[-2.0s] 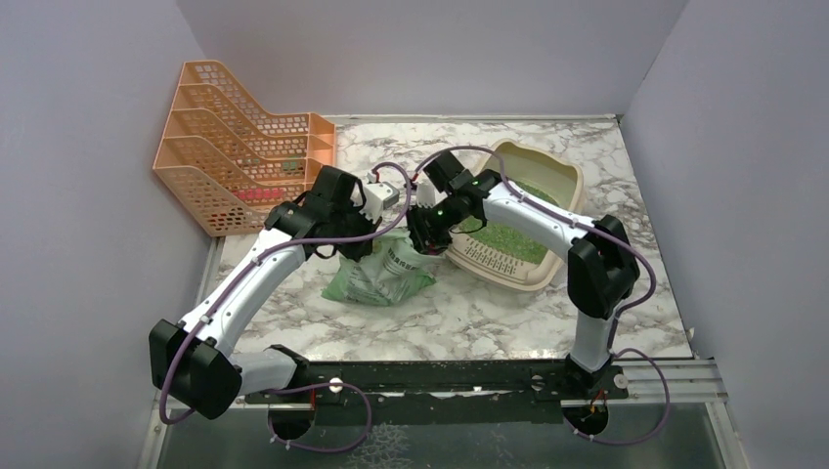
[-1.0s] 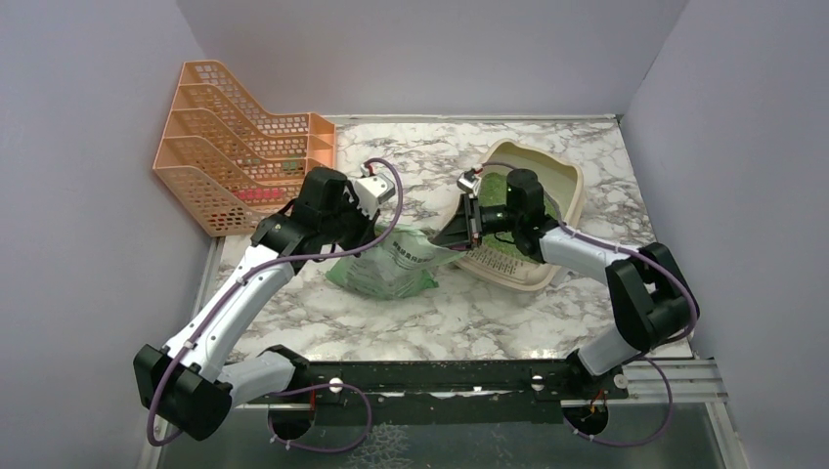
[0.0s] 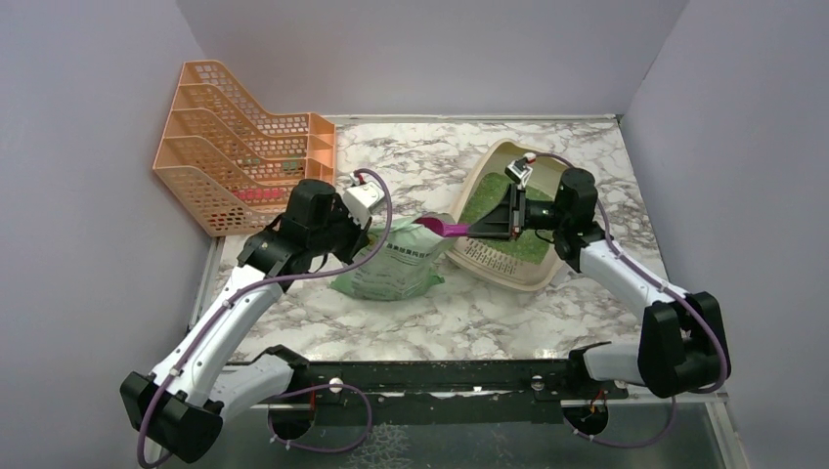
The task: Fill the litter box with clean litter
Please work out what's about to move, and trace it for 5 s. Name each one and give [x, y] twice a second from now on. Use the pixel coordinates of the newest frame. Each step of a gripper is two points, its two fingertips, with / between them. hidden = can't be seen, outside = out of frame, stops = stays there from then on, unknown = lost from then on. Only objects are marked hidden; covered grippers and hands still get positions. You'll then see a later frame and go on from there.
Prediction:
green litter bag: [392, 260] [397, 261] [401, 262] [405, 263] [401, 262] [396, 262] [389, 265] [382, 271] stops
magenta scoop: [448, 229] [457, 230] [466, 230] [475, 231] [469, 221] [462, 215] [459, 216] [463, 234] [448, 248] [449, 249] [457, 224]
robot's right gripper: [469, 229]/[468, 231] [481, 235]/[480, 241] [495, 236]/[493, 241] [498, 223]/[498, 229] [490, 212]/[492, 218] [484, 207]/[487, 212] [487, 206]/[488, 212] [486, 226]/[486, 233] [477, 240]/[477, 246] [478, 245]/[477, 250] [483, 219]/[484, 224]

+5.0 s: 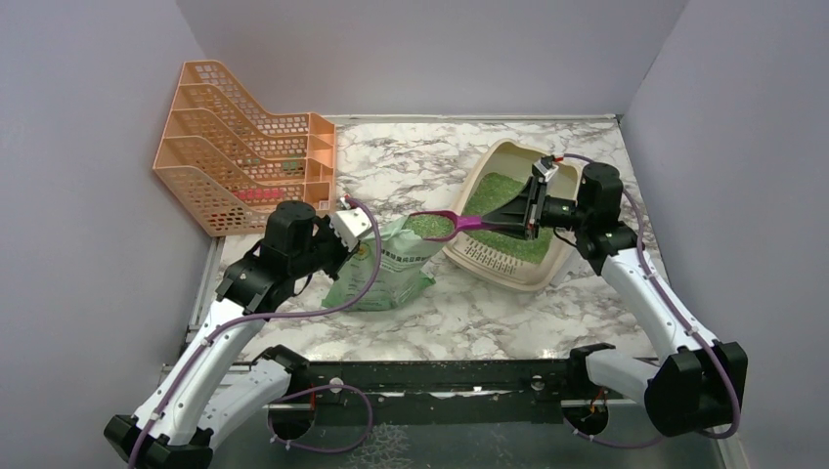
magenta scoop: [457, 224] [460, 231] [470, 228] [484, 221] [514, 210] [535, 207] [536, 200] [528, 192] [528, 186] [525, 208] [534, 233]
robot's left gripper: [359, 247]/[359, 247] [358, 247]/[358, 247] [357, 247]/[357, 247] [357, 247]/[357, 247] [352, 226]/[363, 238] [349, 220]/[366, 240] [344, 210]/[367, 237] [339, 203]/[368, 234] stops
robot's right gripper: [483, 219]/[484, 224] [485, 225]/[486, 230] [502, 221]/[501, 226] [517, 221]/[515, 226] [551, 212]/[549, 217] [565, 216]/[563, 221] [568, 206]/[569, 212] [544, 192]/[547, 198] [547, 184]/[550, 190] [543, 204]/[547, 210] [551, 239]/[556, 245]

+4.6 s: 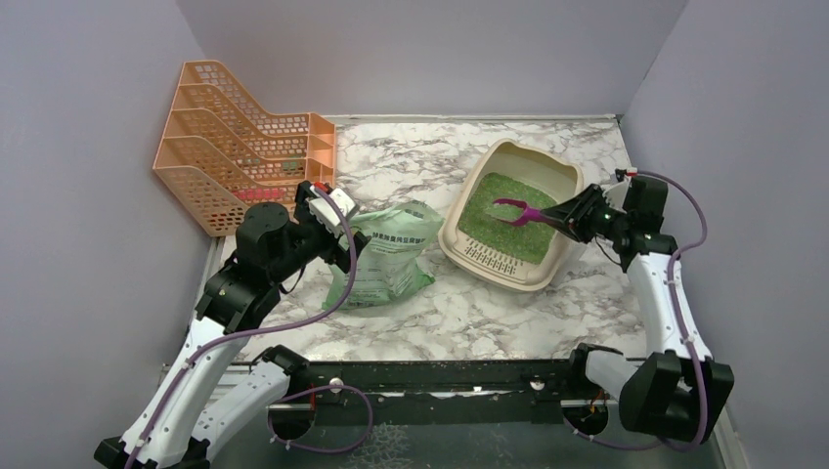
magenta scoop: [525, 214] [537, 238] [555, 245] [564, 225] [543, 207] [522, 197] [498, 197] [474, 202] [453, 215] hidden hidden
robot's left gripper: [337, 202]/[370, 235] [336, 203]/[370, 235] [336, 203]/[370, 236] [336, 203]/[369, 236] [337, 205]/[371, 236] [335, 207]/[368, 236] [346, 204]/[378, 231] [351, 204]/[381, 231] [354, 212]/[382, 238] [370, 240]/[381, 250] [368, 247]/[380, 257]
robot's right gripper: [543, 212]/[547, 218] [552, 244]/[557, 251] [569, 251]/[576, 257] [579, 218]/[586, 224] [562, 204]/[569, 209] [551, 193]/[555, 197] [543, 184]/[545, 187] [496, 191]/[499, 194] [470, 202]/[475, 204] [435, 239]/[440, 239] [413, 244]/[421, 244]

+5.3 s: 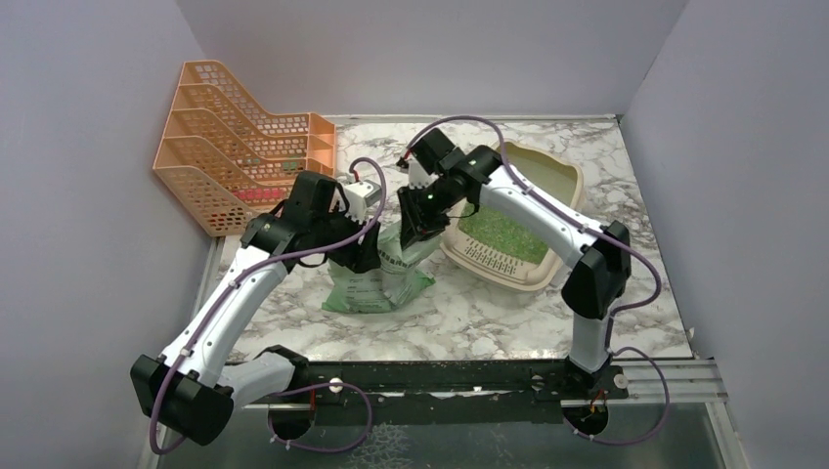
green litter bag: [378, 268] [374, 272] [374, 272] [373, 274] [372, 276] [371, 276] [378, 273] [390, 272] [392, 272] [389, 272] [399, 269]
robot's left gripper: [362, 251]/[380, 263] [319, 226]/[360, 234] [311, 249]/[350, 244] [323, 253]/[361, 251] [340, 229]/[376, 242] [364, 247]/[375, 255] [378, 249]/[378, 249] [392, 249]/[392, 250] [388, 248]/[388, 248] [386, 247]/[386, 247] [396, 243]/[396, 243]
robot's right gripper: [403, 248]/[411, 247] [393, 250]/[401, 247] [397, 250]/[406, 247] [392, 254]/[399, 252] [395, 252]/[399, 253] [406, 243]/[409, 244] [421, 246]/[427, 247] [413, 252]/[421, 250] [413, 245]/[422, 243] [401, 251]/[408, 249] [417, 244]/[422, 243]

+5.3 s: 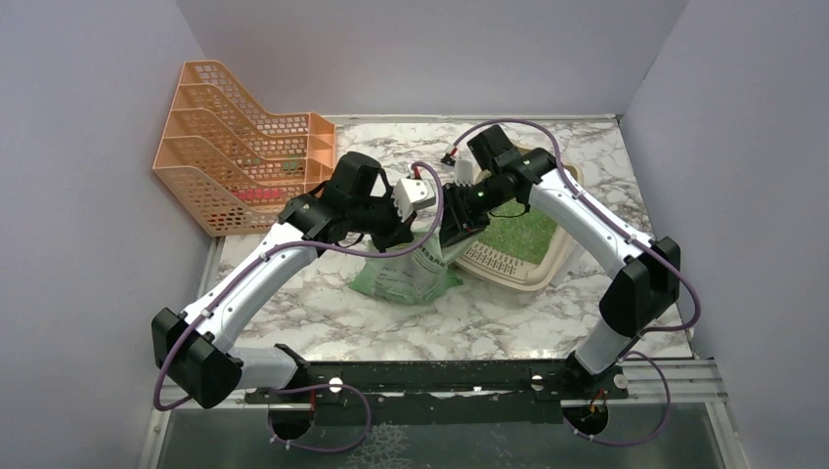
green litter bag: [409, 266] [409, 266] [408, 266] [406, 266] [394, 268] [388, 268] [390, 265] [394, 263] stops
magenta scoop: hidden [437, 246] [434, 246] [430, 245] hidden hidden [414, 241] [429, 235] [454, 224] [467, 224] [470, 228]
robot's left gripper: [414, 237]/[414, 237] [406, 243]/[406, 243] [406, 243]/[406, 243] [404, 244]/[404, 244] [399, 242]/[399, 242] [397, 243]/[397, 243] [397, 236]/[397, 237] [394, 238]/[394, 238] stops
robot's right gripper: [437, 246]/[444, 245] [430, 247]/[438, 245] [432, 247]/[441, 245] [424, 247]/[433, 245] [410, 250]/[416, 250] [401, 252]/[405, 254] [420, 239]/[421, 241] [451, 230]/[451, 233] [477, 219]/[477, 223] [497, 219]/[496, 224] [495, 223]/[494, 229]

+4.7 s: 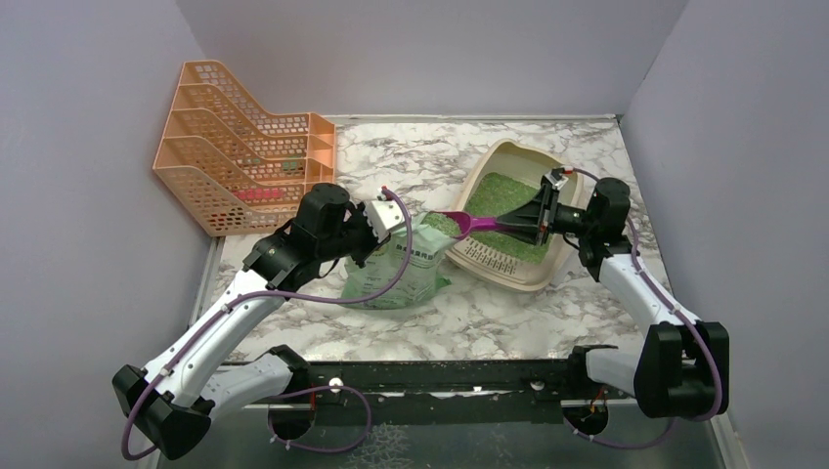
robot's right gripper: [497, 220]/[496, 226] [496, 223]/[496, 229] [495, 223]/[495, 229] [486, 225]/[485, 232] [492, 225]/[491, 232] [504, 226]/[503, 232] [511, 214]/[510, 220] [513, 214]/[513, 220] [515, 214]/[514, 221] [520, 216]/[518, 223] [523, 218]/[522, 224]

